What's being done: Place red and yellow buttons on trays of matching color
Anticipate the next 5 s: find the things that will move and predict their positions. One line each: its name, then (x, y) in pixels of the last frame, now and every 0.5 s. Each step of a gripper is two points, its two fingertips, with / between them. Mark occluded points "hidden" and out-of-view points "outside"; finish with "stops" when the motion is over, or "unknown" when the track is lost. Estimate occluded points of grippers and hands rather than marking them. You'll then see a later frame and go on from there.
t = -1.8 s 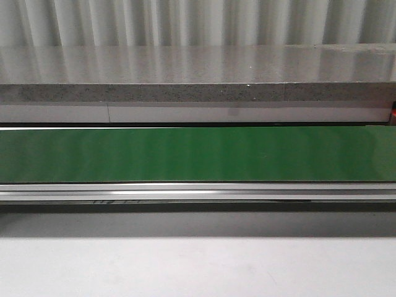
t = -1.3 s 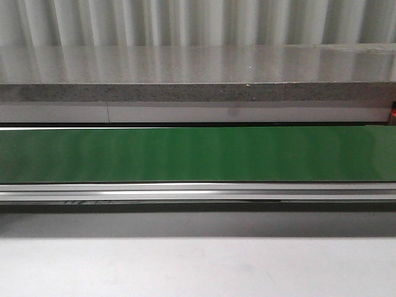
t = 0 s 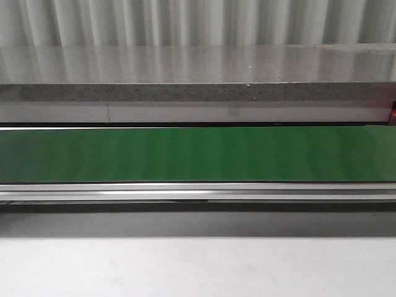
red mushroom push button: hidden hidden (13, 131) (30, 130) (55, 129) (81, 129) (106, 129) (131, 128) (157, 128) (184, 127) (211, 127)

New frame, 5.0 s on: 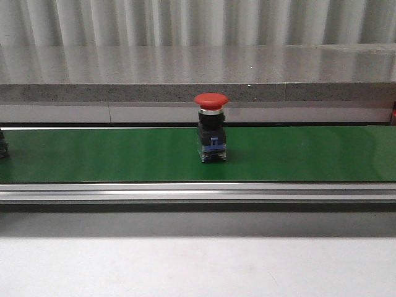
red mushroom push button: (212, 127) (236, 127) (260, 127) (285, 127) (311, 127) (336, 127) (350, 126) hidden hidden hidden hidden
yellow mushroom push button: (3, 144) (11, 131) (28, 129) (53, 129) (79, 129) (103, 128) (128, 128) (153, 128) (178, 128) (203, 127) (228, 127)
robot's right gripper: outside outside outside outside (371, 50)/outside (323, 103)/(367, 109) (333, 109)/(358, 112) outside outside outside outside

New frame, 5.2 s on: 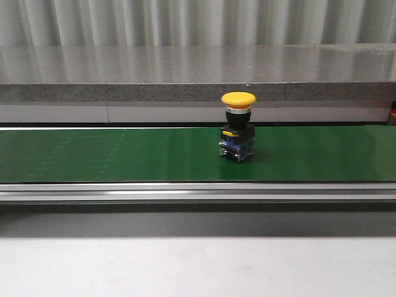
yellow mushroom push button: (238, 127) (262, 127) (288, 127) (313, 126) (339, 126) (356, 125) hidden hidden hidden hidden hidden
robot's right gripper: outside outside outside (342, 29)/(390, 37) (324, 86)/(369, 89) (338, 114)/(362, 113) outside outside outside outside outside

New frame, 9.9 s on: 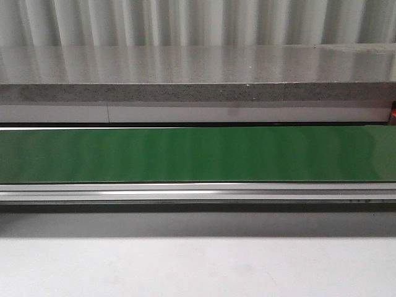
red mushroom push button: hidden hidden hidden hidden hidden hidden hidden (5, 148) (19, 136) (43, 135) (67, 134)

